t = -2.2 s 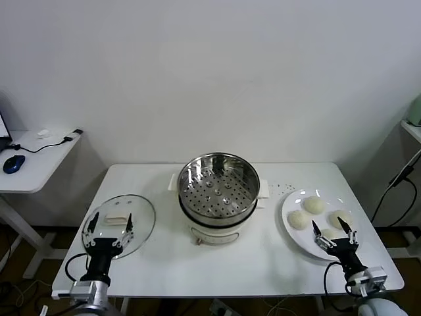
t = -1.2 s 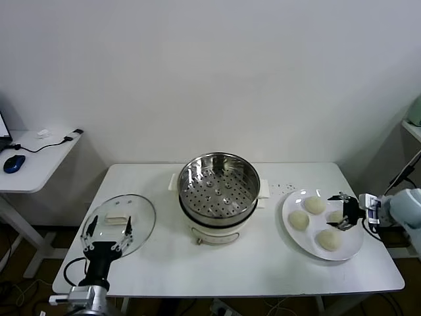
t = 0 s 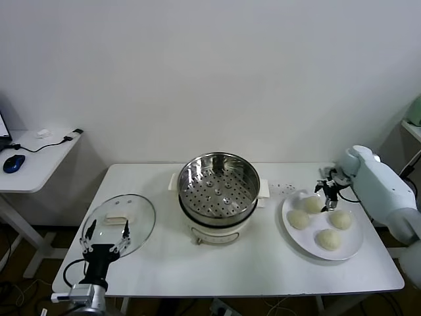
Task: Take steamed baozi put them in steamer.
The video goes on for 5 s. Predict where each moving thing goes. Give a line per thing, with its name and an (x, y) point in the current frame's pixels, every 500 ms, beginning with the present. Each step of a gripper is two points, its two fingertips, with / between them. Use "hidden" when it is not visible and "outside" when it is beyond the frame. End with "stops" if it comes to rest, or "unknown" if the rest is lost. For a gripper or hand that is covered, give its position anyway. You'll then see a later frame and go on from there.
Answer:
white baozi: (314, 205) (314, 205) (314, 203) (299, 176) (264, 153) (227, 163) (219, 174) stops
robot's left gripper: (94, 221)/(125, 221) (93, 222)/(124, 222) (92, 224)/(123, 224) (91, 226)/(123, 226) (93, 226)/(124, 225) (92, 223)/(123, 223) (90, 225)/(122, 225) (90, 228)/(122, 227) stops
robot's right gripper: (316, 192)/(321, 212) (314, 196)/(319, 213) (315, 197)/(319, 210) (300, 164)/(308, 176) (245, 144)/(260, 151) (214, 165)/(230, 167) (213, 172)/(228, 174) (208, 171)/(231, 174) (224, 151)/(247, 160) (289, 159)/(300, 181) (308, 199)/(314, 221)

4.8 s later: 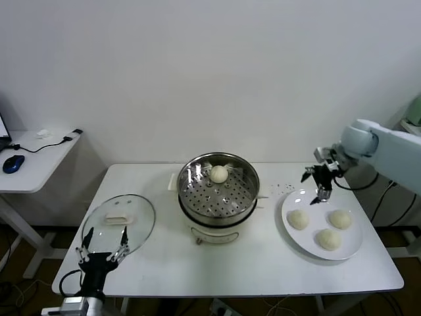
white baozi: (299, 219) (299, 219) (299, 219) (299, 218) (299, 204) (276, 164) (222, 160) (203, 180) (201, 188) (201, 190) (201, 192)
robot's left gripper: (91, 228)/(123, 227) (90, 232)/(122, 231) (88, 235)/(120, 233) (88, 235)/(121, 234) (88, 235)/(120, 234) (94, 234)/(127, 233) stops
robot's right gripper: (306, 188)/(313, 210) (306, 206)/(310, 228) (300, 210)/(303, 230) (301, 212)/(303, 227) (302, 194)/(304, 208) (272, 147)/(273, 162) (219, 150)/(220, 165) (205, 176)/(206, 190) (203, 182)/(204, 200) (212, 169)/(214, 190) (273, 168)/(278, 190)

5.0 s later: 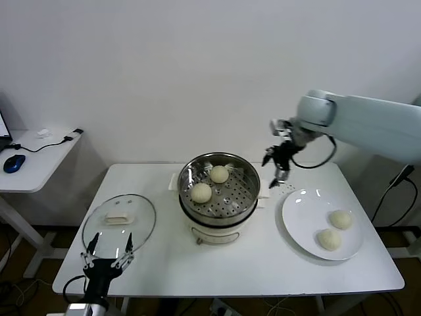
white baozi: (330, 240) (330, 240) (330, 240) (330, 240) (329, 239) (327, 235) (291, 191) (260, 173) (236, 194) (222, 207) (221, 207)
robot's right gripper: (273, 168)/(278, 190) (320, 202)/(327, 226) (333, 221)/(339, 245) (329, 226)/(336, 248) (329, 230)/(335, 247) (326, 225)/(332, 241) (294, 172)/(308, 185) (240, 164)/(258, 169) (216, 197)/(234, 198) (211, 209)/(233, 210) (213, 191)/(239, 193)

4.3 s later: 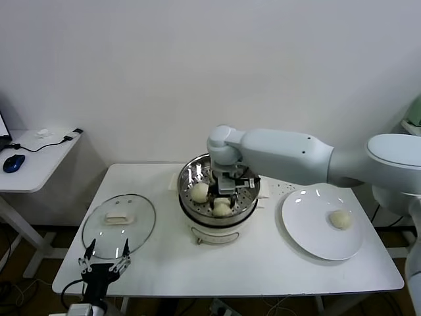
white baozi: (340, 219) (340, 219) (340, 219) (340, 219) (340, 219) (340, 219) (340, 219) (340, 218) (335, 207) (295, 162) (247, 155)
robot's left gripper: (94, 240)/(125, 239) (94, 241)/(126, 240) (97, 241)/(129, 241) (98, 244)/(129, 244) (99, 248)/(131, 249) (99, 250)/(131, 251) (100, 251)/(131, 251) (101, 250)/(132, 251) (101, 250)/(132, 251) (108, 248)/(139, 250) (115, 244)/(146, 247)
robot's right gripper: (213, 208)/(232, 208) (210, 204)/(235, 205) (236, 166)/(261, 175) (299, 169)/(310, 191) (341, 195)/(348, 217) (347, 205)/(353, 226) (342, 209)/(347, 230) (341, 212)/(345, 227) (337, 201)/(340, 216) (296, 156)/(297, 170) (250, 149)/(251, 164)

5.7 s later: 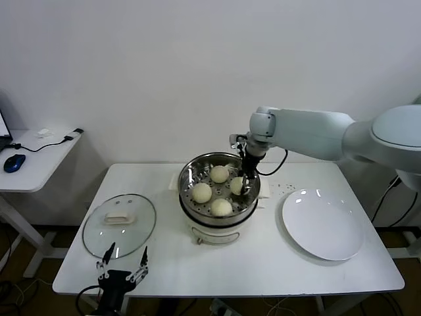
glass lid with white handle: (119, 226) (119, 226) (119, 226) (119, 226) (119, 226) (119, 226) (119, 226) (119, 226) (119, 226) (119, 226) (109, 219)
robot's left gripper: (113, 243)/(145, 247) (114, 243)/(145, 246) (113, 242)/(144, 245) (107, 239)/(139, 242) (101, 234)/(134, 237) (91, 227)/(123, 237) (107, 217)/(119, 234) (117, 208)/(122, 224) (113, 202)/(116, 218) (111, 198)/(114, 211) (112, 204)/(114, 208)
robot's right gripper: (241, 179)/(244, 193) (240, 181)/(242, 199) (241, 169)/(244, 188) (253, 151)/(251, 173) (264, 149)/(252, 168) (290, 160)/(271, 173) (328, 185)/(305, 191) (341, 193)/(317, 196) (344, 194)/(320, 197) (344, 198)/(320, 201) (346, 199)/(322, 202)

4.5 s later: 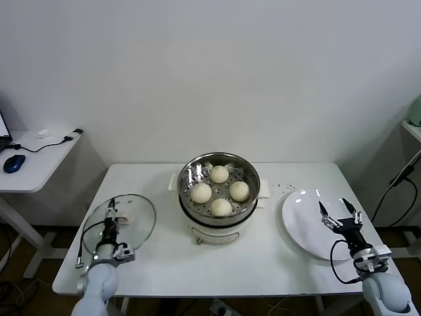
glass lid with white handle: (119, 226) (109, 219) (100, 212) (98, 204) (127, 190) (181, 176) (216, 180) (217, 182) (218, 184) stops
robot's left gripper: (111, 198)/(114, 211) (112, 204)/(114, 208) (106, 200)/(107, 201) (83, 182)/(84, 184) (110, 165)/(111, 167) (163, 151)/(164, 153) (205, 152)/(205, 154) (213, 156)/(214, 158) (215, 158)/(215, 160) (214, 160)/(214, 162) (213, 160)/(213, 162)
robot's right gripper: (344, 198)/(320, 201) (346, 199)/(322, 202) (347, 197)/(323, 200) (346, 192)/(322, 195) (337, 181)/(314, 185) (341, 180)/(318, 183) (346, 184)/(323, 187) stops

